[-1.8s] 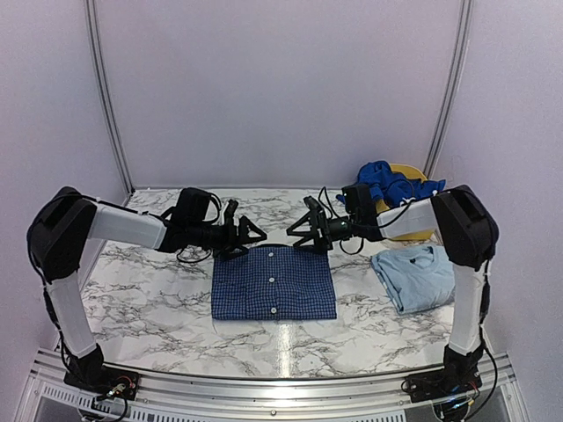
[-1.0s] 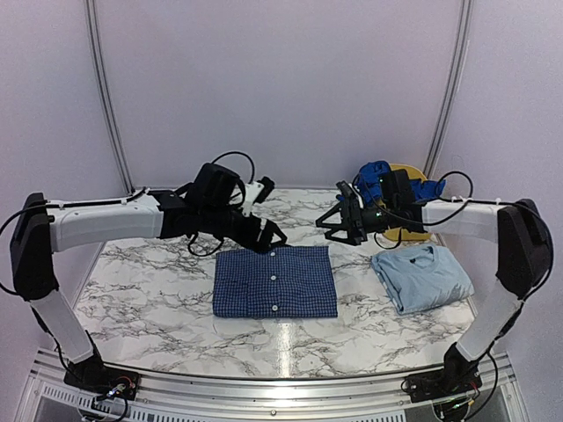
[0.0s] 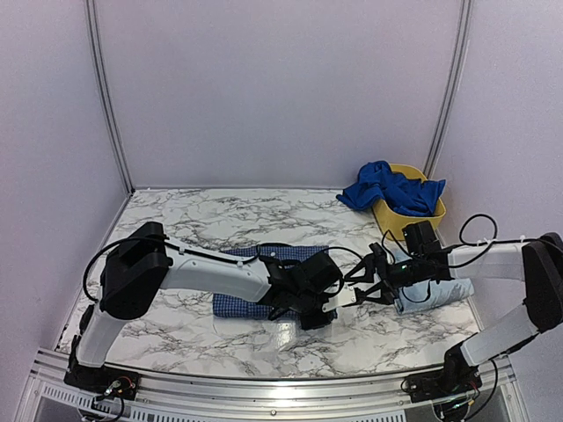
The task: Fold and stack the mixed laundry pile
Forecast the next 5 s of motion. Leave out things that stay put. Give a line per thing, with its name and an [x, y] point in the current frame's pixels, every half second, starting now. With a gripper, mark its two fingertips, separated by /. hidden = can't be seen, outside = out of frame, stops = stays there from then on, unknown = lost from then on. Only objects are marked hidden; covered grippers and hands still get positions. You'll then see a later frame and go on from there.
blue checked button-up shirt: [274, 282] [276, 283] [278, 284] [292, 278] [317, 261] [358, 217] [268, 293] [256, 298] [253, 302] [253, 308] [253, 312]
robot's left gripper: [329, 314]/[330, 319] [336, 292]/[336, 292] [332, 295]/[332, 295] [322, 284]/[329, 302] [240, 235]/[271, 247] [184, 249]/[216, 249] [157, 273]/[185, 263] [166, 287]/[190, 277] [196, 316]/[203, 315] [203, 291]/[208, 290] [180, 264]/[195, 265]
robot's right gripper: [346, 278]/[361, 296] [328, 279]/[342, 301] [315, 276]/[322, 292] [315, 280]/[315, 280] [347, 246]/[347, 246] [337, 210]/[337, 210] [236, 313]/[237, 313] [217, 254]/[239, 240] [274, 258]/[288, 257] [292, 306]/[304, 305] [299, 283]/[312, 285]

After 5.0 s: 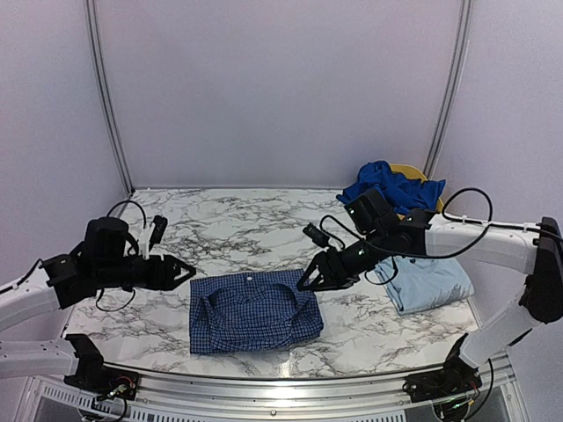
robot's left gripper: [181, 272]/[196, 272] [195, 329]/[208, 325] [208, 337]/[222, 332] [205, 293]/[216, 282] [176, 254]/[191, 237] [222, 289]/[236, 291] [244, 288]/[258, 291] [242, 283]/[253, 285] [222, 259]/[239, 259] [185, 282]/[202, 278] [191, 286]/[203, 283]
robot's right gripper: [297, 289]/[310, 290] [285, 327]/[300, 329] [275, 331]/[290, 335] [272, 277]/[281, 287] [290, 243]/[300, 254] [327, 311]/[336, 313] [310, 331]/[320, 329] [308, 330]/[308, 330] [310, 315]/[317, 316] [305, 276]/[314, 278] [302, 280]/[309, 281]

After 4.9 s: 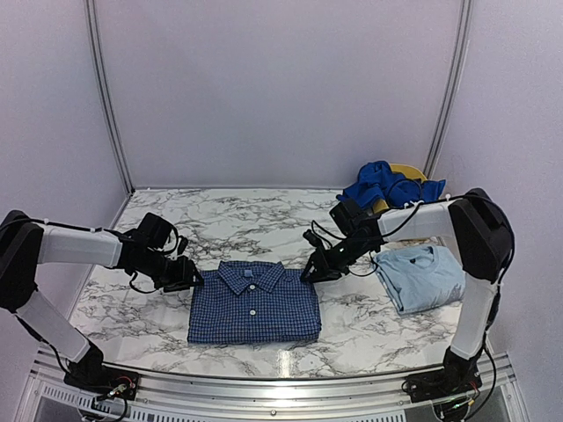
blue checked button-up shirt: [254, 305] [254, 305] [254, 305] [254, 305] [254, 299] [254, 292] [254, 290] [254, 290] [256, 291] [261, 294] [268, 294]
robot's left gripper: [190, 286]/[203, 283] [198, 281]/[203, 280] [197, 273]/[206, 271] [196, 278]/[205, 276] [196, 274]/[196, 274] [197, 274]/[197, 274] [196, 237]/[224, 241] [281, 293]/[294, 319] [305, 318]/[306, 322] [315, 306]/[316, 307] [313, 307]/[315, 310]
robot's right gripper: [302, 279]/[309, 280] [304, 279]/[304, 279] [304, 278]/[304, 278] [303, 278]/[303, 278] [306, 275]/[306, 275] [304, 270]/[304, 270] [314, 219]/[334, 219] [338, 257]/[356, 264] [337, 286]/[351, 301] [313, 285]/[325, 307] [300, 290]/[306, 303]

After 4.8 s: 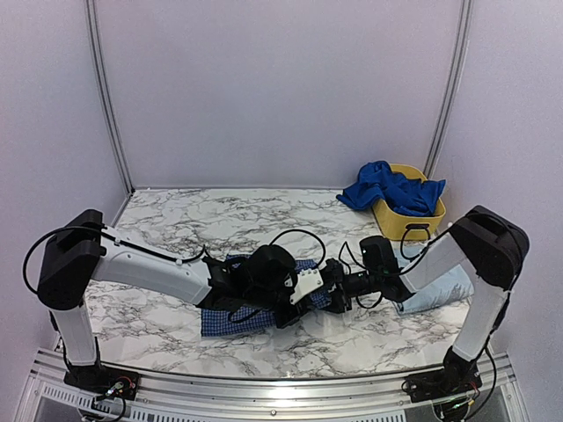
blue checked button-up shirt: [263, 295] [277, 294] [312, 290] [368, 272] [401, 254] [409, 257] [419, 259] [424, 264] [423, 273] stops
robot's left gripper: [313, 307]/[314, 310] [307, 288]/[320, 322] [278, 274]/[297, 309] [273, 279]/[291, 314] [280, 277]/[297, 313] [284, 280]/[298, 317] [280, 271]/[295, 306] [274, 268]/[290, 300] [259, 250]/[281, 275] [239, 232]/[268, 240] [220, 234]/[250, 237]
robot's right gripper: [303, 287]/[310, 303] [298, 290]/[298, 290] [345, 287]/[345, 287] [401, 256]/[401, 256] [423, 239]/[423, 239] [437, 235]/[437, 235] [453, 244]/[453, 244] [449, 246]/[453, 246] [461, 234]/[491, 235] [411, 266]/[428, 274] [384, 282]/[397, 290]

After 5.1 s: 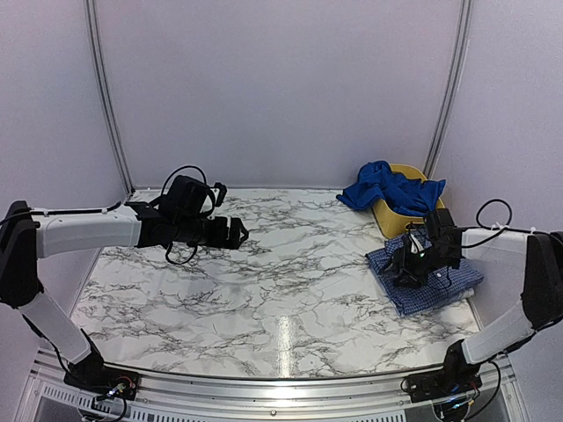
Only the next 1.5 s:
robot's left gripper: [217, 234]/[247, 235] [209, 230]/[238, 226] [208, 231]/[237, 226] [203, 231]/[232, 226]
robot's right gripper: [379, 272]/[393, 281] [391, 245]/[409, 255] [378, 286]/[395, 298] [367, 233]/[390, 247]

